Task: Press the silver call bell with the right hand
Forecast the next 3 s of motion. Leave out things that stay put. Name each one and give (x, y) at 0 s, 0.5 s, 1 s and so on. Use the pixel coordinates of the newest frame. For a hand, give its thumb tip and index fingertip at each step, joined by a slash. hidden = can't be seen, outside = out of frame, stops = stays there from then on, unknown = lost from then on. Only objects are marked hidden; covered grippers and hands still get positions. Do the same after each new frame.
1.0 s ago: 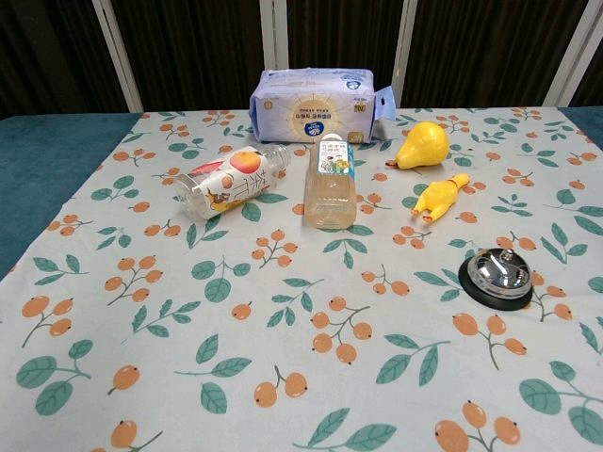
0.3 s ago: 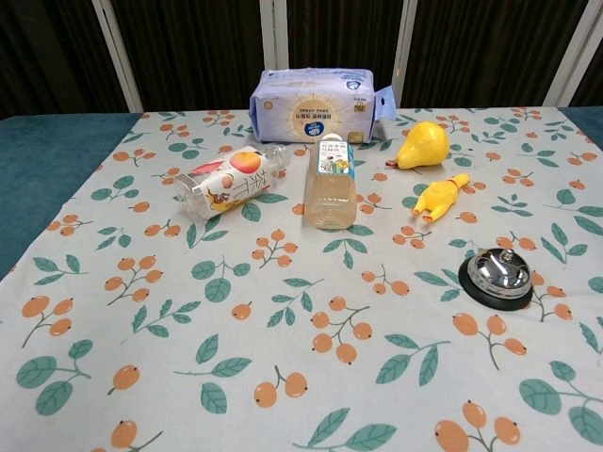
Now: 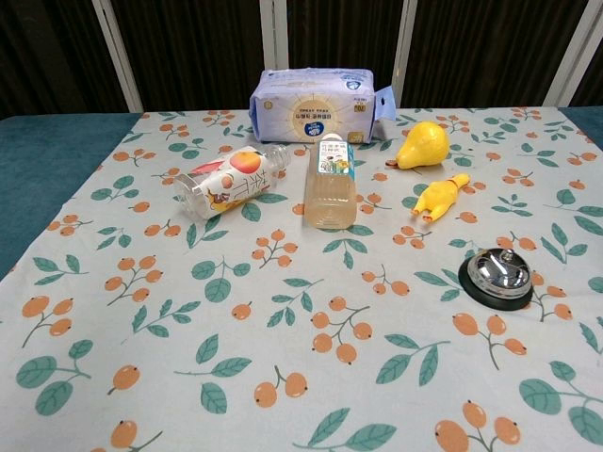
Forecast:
right robot hand with orange fingertips: outside outside (601, 281)/(541, 226) (585, 292)/(521, 237) (579, 314)/(513, 256) (579, 286)/(518, 231) outside

